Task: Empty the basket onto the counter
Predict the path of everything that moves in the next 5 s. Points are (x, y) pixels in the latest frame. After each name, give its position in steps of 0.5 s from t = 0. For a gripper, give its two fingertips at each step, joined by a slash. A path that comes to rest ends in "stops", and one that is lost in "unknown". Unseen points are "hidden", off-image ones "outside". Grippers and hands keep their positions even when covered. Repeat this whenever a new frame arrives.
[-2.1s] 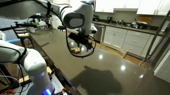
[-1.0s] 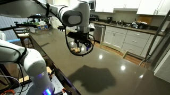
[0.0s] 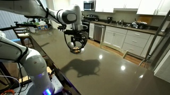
black wire mesh basket: (75, 47) (75, 47) (75, 47) (75, 47) (75, 47) (75, 47) (74, 47) (72, 47) (72, 47) (74, 48) (76, 49)
small orange and white cup: (72, 49) (72, 49) (72, 49) (72, 49) (72, 49) (72, 49) (71, 49) (69, 49) (69, 49) (71, 51) (74, 52)
small orange and white cup: (74, 51) (74, 51) (74, 51) (74, 51) (74, 51) (74, 51) (73, 51) (71, 50) (71, 50) (73, 52) (76, 52)
gripper: (83, 48)/(75, 47) (82, 48)/(75, 47) (79, 47)/(73, 45) (80, 45)/(75, 42) (81, 47)/(77, 44) (80, 48)/(77, 46) (78, 48)/(77, 47) (77, 47)/(76, 47) (78, 47)/(77, 47) (77, 46)/(77, 45) (79, 45)/(79, 44)

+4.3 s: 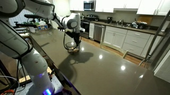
black wire mesh basket: (73, 48) (75, 48) (78, 49) (80, 48) (83, 47) (86, 46) (89, 45) (90, 44) (91, 43) (91, 42) (91, 42)
small orange and white cup: (70, 50) (73, 52) (76, 53) (78, 53) (82, 52) (86, 51) (89, 51) (84, 54) (79, 58) (77, 61) (76, 64)
small orange and white cup: (72, 49) (75, 50) (78, 52) (80, 51) (83, 50) (87, 50) (90, 48) (86, 53) (81, 57) (77, 59) (74, 61)
small orange and white cup: (72, 51) (75, 52) (78, 53) (80, 52) (83, 52) (88, 51) (91, 50) (92, 50) (88, 51) (81, 54) (74, 57)
small orange and white cup: (74, 51) (77, 51) (80, 51) (82, 51) (85, 50) (89, 49) (92, 48) (92, 48) (88, 49) (81, 52) (75, 55)
small orange and white cup: (75, 49) (78, 50) (81, 50) (83, 50) (86, 49) (90, 48) (93, 47) (94, 47) (92, 49) (88, 51) (84, 53)
small orange and white cup: (76, 51) (79, 51) (82, 51) (84, 50) (87, 49) (92, 48) (94, 47) (95, 46) (94, 47) (90, 49) (87, 50)
small orange and white cup: (77, 50) (80, 50) (83, 50) (85, 49) (89, 47) (93, 46) (95, 45) (96, 45) (95, 47) (93, 49) (92, 51)
gripper: (78, 46)/(77, 46) (78, 45)/(78, 45) (81, 44)/(81, 44) (83, 43)/(82, 43) (84, 40)/(84, 40) (86, 39)/(86, 39) (88, 36)/(88, 37) (87, 35)/(87, 35) (86, 33)/(86, 34) stops

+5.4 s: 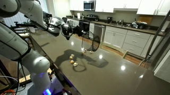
black wire mesh basket: (91, 42) (90, 46) (88, 47) (86, 47) (83, 48) (81, 48) (81, 47) (82, 47) (84, 48) (87, 49) (89, 51)
gripper: (86, 33)/(86, 33) (88, 37)/(88, 37) (88, 40)/(88, 40) (87, 39)/(86, 39) (85, 41)/(85, 41) (83, 42)/(83, 42) (84, 42)/(84, 42) (86, 43)/(86, 43) (89, 44)/(89, 44) (92, 47)/(92, 47) (94, 49)/(94, 49)

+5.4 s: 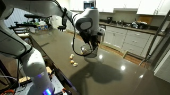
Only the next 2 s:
black wire mesh basket: (90, 51) (91, 54) (92, 56) stops
gripper: (94, 50)/(94, 50) (95, 51)/(94, 51) (95, 53)/(94, 51) (97, 53)/(93, 49) (96, 49)/(91, 45)

